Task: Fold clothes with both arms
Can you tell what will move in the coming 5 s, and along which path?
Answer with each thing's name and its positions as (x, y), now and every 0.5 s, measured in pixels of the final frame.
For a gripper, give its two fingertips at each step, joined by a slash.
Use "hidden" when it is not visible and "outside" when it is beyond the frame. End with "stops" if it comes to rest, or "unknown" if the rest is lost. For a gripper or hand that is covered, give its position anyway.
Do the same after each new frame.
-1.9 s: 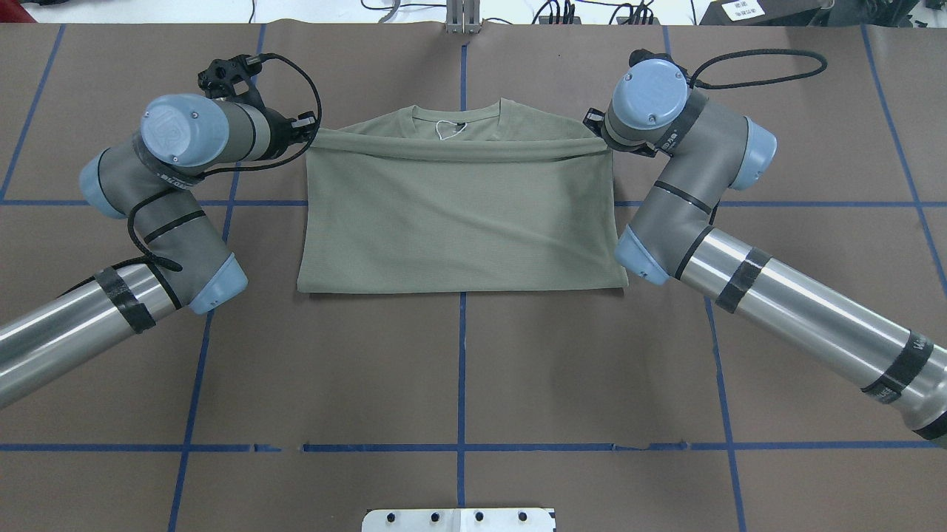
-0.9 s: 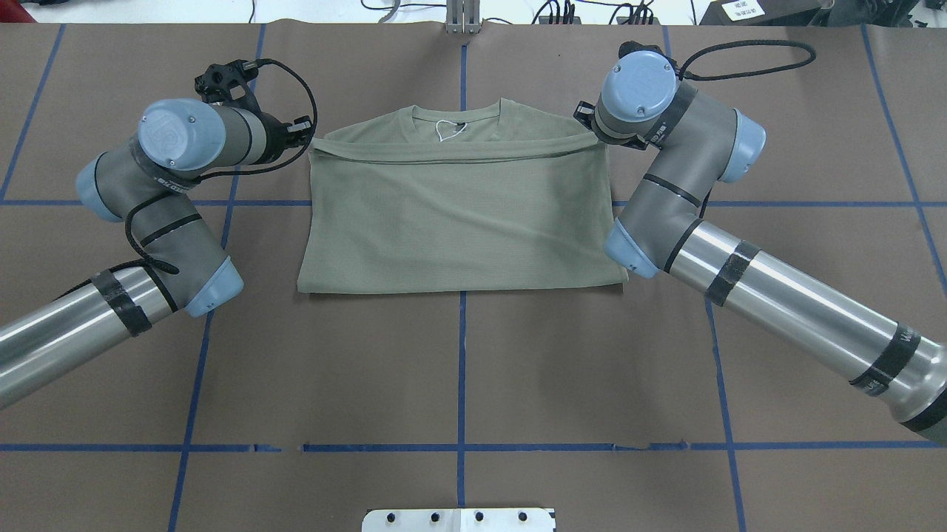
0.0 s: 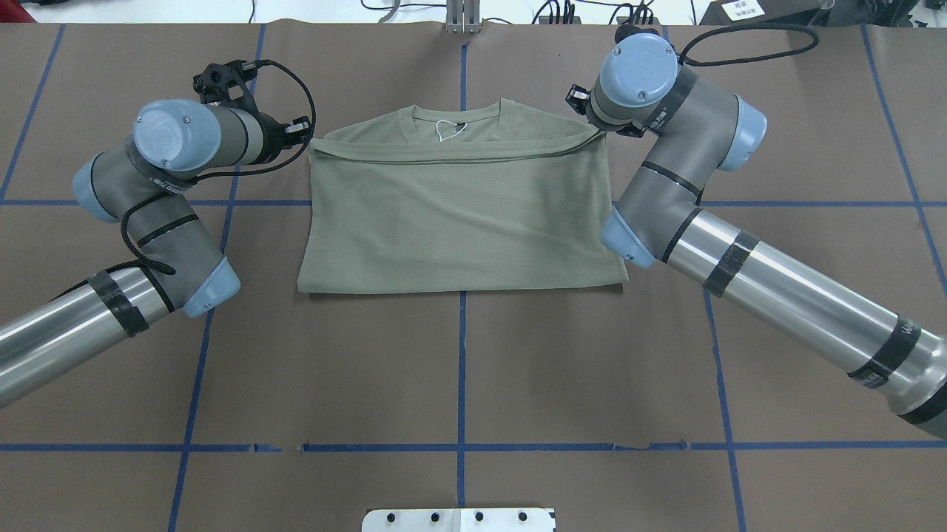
olive green T-shirt: (462, 205) (462, 205) (462, 205) (462, 205) (462, 205) (462, 205) (473, 222) (518, 289) (565, 359) (574, 382) (576, 386)
robot's left gripper: (291, 142)/(307, 137) (290, 143)/(306, 138) (290, 143)/(306, 137) (289, 143)/(305, 138) (289, 143)/(305, 138) (290, 142)/(306, 137) (297, 141)/(313, 135) (305, 175)/(321, 167) (319, 216)/(335, 204) (326, 229)/(342, 217) (348, 272)/(367, 258)
robot's right gripper: (597, 125)/(611, 133) (612, 198)/(634, 213) (616, 250)/(641, 269) (611, 261)/(638, 279) (612, 267)/(631, 280) (620, 274)/(621, 275) (636, 303)/(637, 304) (664, 416)/(666, 417) outside outside outside

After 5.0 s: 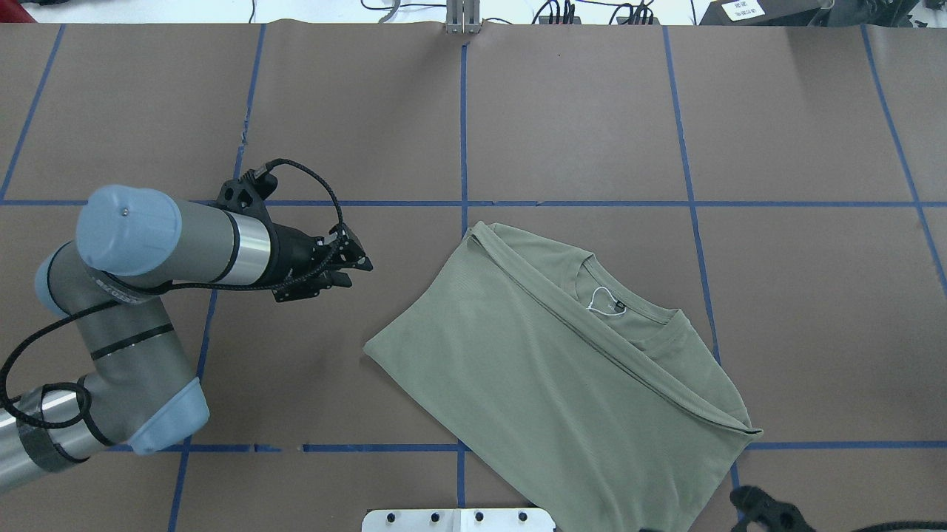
olive green T-shirt: (576, 386) (576, 386) (576, 386) (576, 386) (576, 386) (569, 383) (552, 375) (503, 331) (462, 280) (456, 266) (456, 266)
robot's left gripper: (350, 280)/(369, 266) (364, 368)/(389, 352) (363, 379)/(388, 363) (362, 368)/(387, 352) (363, 361)/(388, 346) (366, 359)/(389, 344) (369, 327)/(370, 326) (343, 203)/(345, 203) (361, 115)/(362, 114) (369, 101)/(379, 95) (344, 143)/(358, 135)
robot's right gripper: outside (627, 375)/(676, 421) (629, 307)/(679, 346) (630, 304)/(679, 343) (631, 305)/(680, 343) (632, 305)/(681, 343) (632, 305)/(681, 344) (631, 305)/(681, 344) (632, 303)/(682, 342) (602, 292)/(650, 330) (542, 300)/(595, 324)

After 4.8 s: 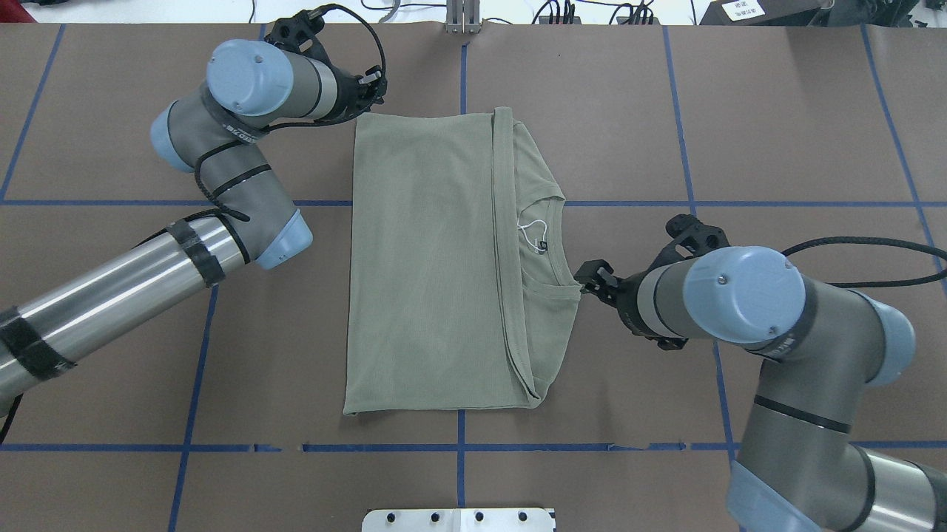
robot's left gripper: (360, 122)/(373, 115) (337, 150)/(350, 142) (331, 156)/(345, 148) (328, 159)/(342, 151) (328, 159)/(342, 151) (328, 159)/(342, 150) (329, 157)/(343, 148) (319, 166)/(334, 157) stops
robot's right gripper: (567, 289)/(616, 323) (524, 320)/(581, 330) (510, 351)/(565, 341) (506, 368)/(560, 355) (521, 373)/(575, 359) (588, 365)/(641, 347) (578, 353)/(632, 334) (507, 320)/(561, 302) (507, 315)/(558, 299) (565, 300)/(617, 283) (623, 296)/(675, 272)

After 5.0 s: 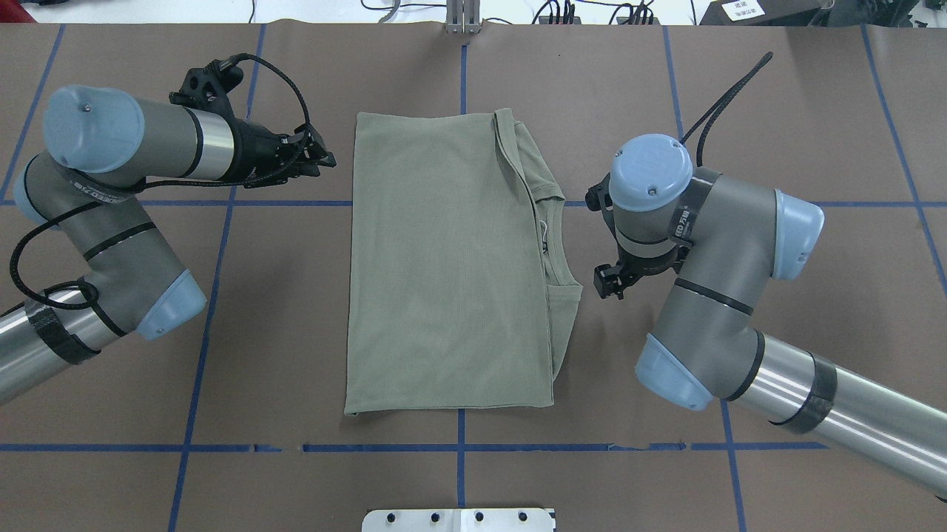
robot's left gripper: (319, 169)/(333, 160) (316, 170)/(330, 161) (314, 171)/(329, 162) (312, 172)/(327, 163) (308, 180)/(323, 172) stops
robot's right gripper: (620, 294)/(671, 270) (554, 237)/(604, 218) (514, 187)/(562, 169) (512, 176)/(558, 159) (543, 156)/(589, 137) (541, 151)/(590, 137) (528, 218)/(581, 225) (528, 298)/(577, 327) (525, 352)/(569, 386) (523, 373)/(567, 409) (533, 380)/(555, 398)

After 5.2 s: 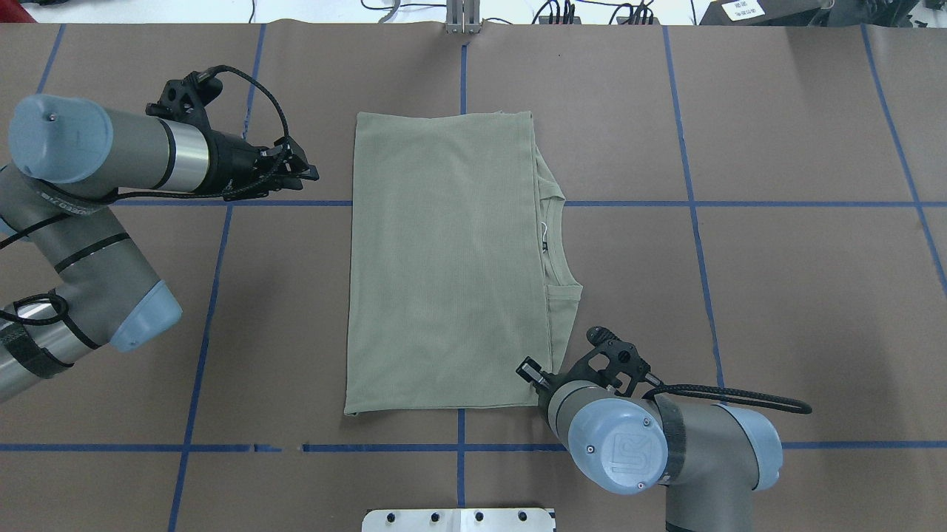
olive green T-shirt: (456, 265) (456, 265) (456, 265) (457, 267) (460, 270) (461, 271) (462, 272) (462, 272) (462, 272) (462, 273) (467, 286)
robot's left gripper: (302, 182)/(317, 173) (301, 181)/(316, 172) (301, 180)/(316, 171) (300, 181)/(315, 171) (304, 230)/(318, 216) (341, 348)/(358, 331) (348, 397)/(366, 380) (347, 412)/(366, 396) (349, 417)/(368, 401) (357, 424)/(372, 412) (366, 408)/(367, 407)
robot's right gripper: (538, 378)/(554, 392) (539, 375)/(555, 389) (546, 381)/(548, 382) (546, 379)/(548, 380) (556, 383)/(558, 384) stops

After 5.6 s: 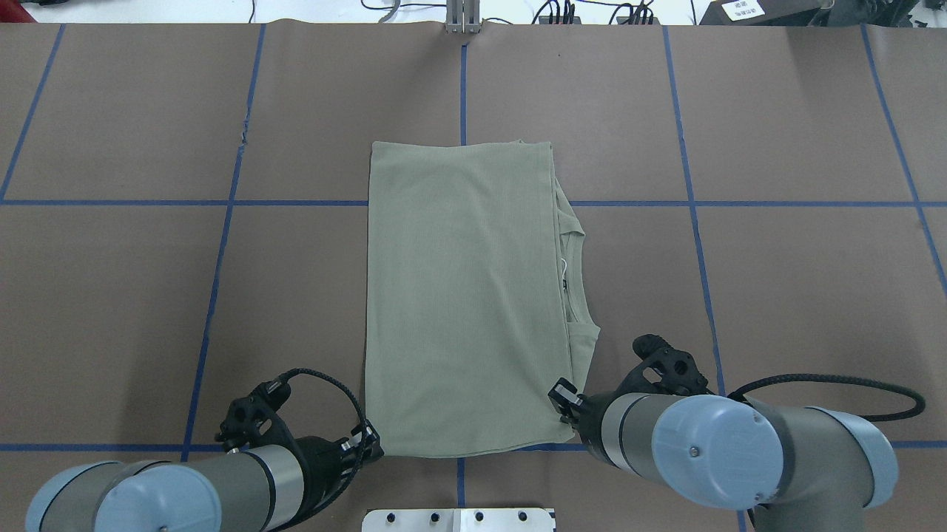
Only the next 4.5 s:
olive green T-shirt: (473, 303) (475, 305) (474, 279) (475, 264) (475, 256) (474, 249) (474, 241) stops
robot's left gripper: (376, 446)/(377, 445) (387, 443)/(388, 442) (395, 295)/(396, 294) (382, 217)/(383, 216) (385, 207)/(386, 206) (381, 178)/(382, 177) (339, 141)/(355, 130) (310, 125)/(327, 117) (205, 126)/(224, 126) (4, 75)/(25, 82)
robot's right gripper: (567, 415)/(569, 417) (566, 415)/(568, 417) (565, 308)/(567, 310) (560, 224)/(562, 226) (549, 201)/(550, 203) (546, 186)/(548, 188) (563, 146)/(579, 158) (615, 102)/(659, 126) (749, 121)/(797, 135) (882, 162)/(932, 164)

